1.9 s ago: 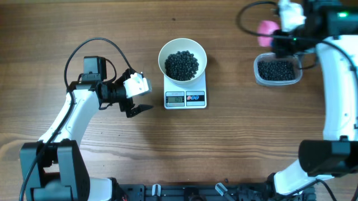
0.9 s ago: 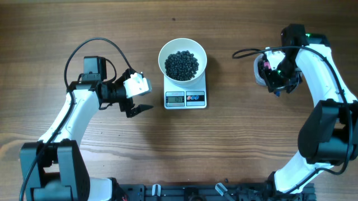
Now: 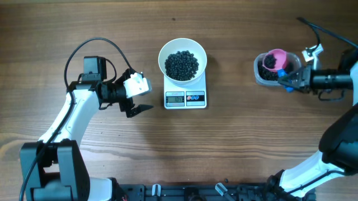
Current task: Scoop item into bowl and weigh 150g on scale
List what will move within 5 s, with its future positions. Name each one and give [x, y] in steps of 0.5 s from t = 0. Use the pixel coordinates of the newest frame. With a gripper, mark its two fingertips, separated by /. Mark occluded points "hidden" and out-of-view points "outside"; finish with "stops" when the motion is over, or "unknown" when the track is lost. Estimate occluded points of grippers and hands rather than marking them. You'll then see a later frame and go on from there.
pink scoop with blue handle: [277, 63] [209, 46] hidden [262, 34] [276, 61] [278, 68] [270, 65] [261, 62] [252, 59] [207, 51] hidden
robot's right gripper: [279, 81]/[280, 81] [217, 65]/[218, 65] [201, 65]/[203, 64] [241, 50]/[244, 50] [283, 81]/[285, 80] [282, 85]/[284, 84] [271, 89]/[273, 89] [284, 86]/[285, 87] [268, 79]/[269, 79] [213, 65]/[214, 64] [205, 63]/[206, 62]

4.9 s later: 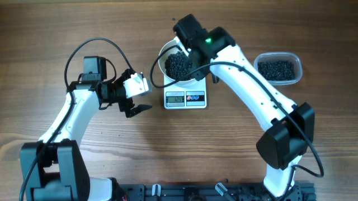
pink scoop with blue handle: hidden hidden [286, 50] [283, 68] [269, 70] [266, 74] [243, 60] [220, 46] hidden hidden [243, 41]
robot's right gripper: [203, 65]/[205, 64] [219, 55]/[221, 53] [292, 76]/[295, 76] [294, 88]/[296, 88] [277, 91]/[279, 91] [265, 93]/[267, 93] [277, 88]/[279, 88] [238, 65]/[239, 65] [201, 69]/[202, 68] [200, 67]/[202, 65] [270, 67]/[273, 67]

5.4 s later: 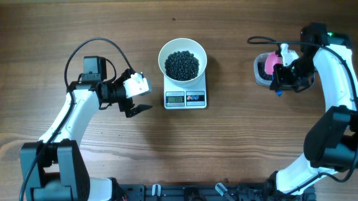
pink scoop with blue handle: [274, 67] [275, 70] [275, 73] [278, 72] [278, 71] [275, 70] [288, 62] [292, 63] [279, 69] [272, 74] [283, 79]
robot's right gripper: [272, 88]/[274, 88] [276, 82]/[277, 83] [266, 81]/[280, 90] [262, 85]/[277, 101] [265, 83]/[272, 88] [263, 84]/[264, 85] [295, 70]/[296, 70] [299, 74]/[301, 73] [290, 90]/[291, 90] [279, 89]/[280, 89] [289, 91]/[291, 91]

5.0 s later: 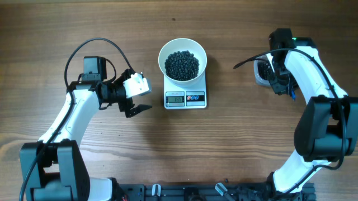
pink scoop with blue handle: [283, 79] [277, 75] [275, 73] [276, 73] [276, 73] [276, 73] [275, 73] [275, 72] [276, 71] [292, 59] [310, 46]
robot's right gripper: [289, 91]/[291, 91] [275, 93]/[287, 87] [277, 83]/[301, 98] [281, 101]/[290, 125] [268, 93]/[272, 114] [289, 93]/[291, 110] [281, 86]/[283, 99] [281, 84]/[281, 92] [279, 85]/[279, 88] [290, 77]/[290, 80] [313, 47]/[316, 48]

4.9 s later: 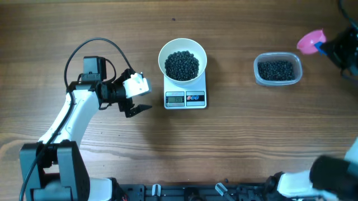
pink scoop with blue handle: [313, 43] [298, 59] [282, 69] [278, 70] [280, 66] [255, 55] [209, 44] [194, 52] [189, 51] [189, 51] [188, 54]
robot's right gripper: [322, 46]/[324, 48] [289, 56]/[292, 55] [282, 69]/[284, 68] [283, 72]/[286, 73] [294, 70]/[296, 71] [281, 60]/[282, 61] [218, 49]/[220, 49] [199, 56]/[201, 56] [195, 54]/[197, 53] [196, 55]/[199, 54] [195, 58]/[197, 57]

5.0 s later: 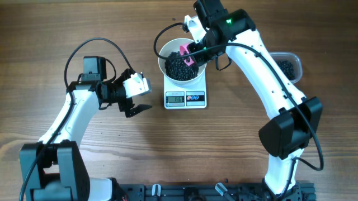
pink scoop with blue handle: [188, 54] [190, 54] [193, 51] [194, 52] [195, 52] [207, 38] [242, 39] [290, 56] [278, 59] [232, 34] [189, 53]
robot's right gripper: [195, 58]/[197, 57] [197, 57]/[199, 56] [201, 53]/[203, 52] [199, 55]/[201, 54] [202, 54]/[205, 53] [215, 43]/[217, 43] [228, 38]/[230, 38] [320, 61]/[323, 61] [283, 64]/[286, 64] [231, 31]/[234, 31] [199, 57]/[201, 56]

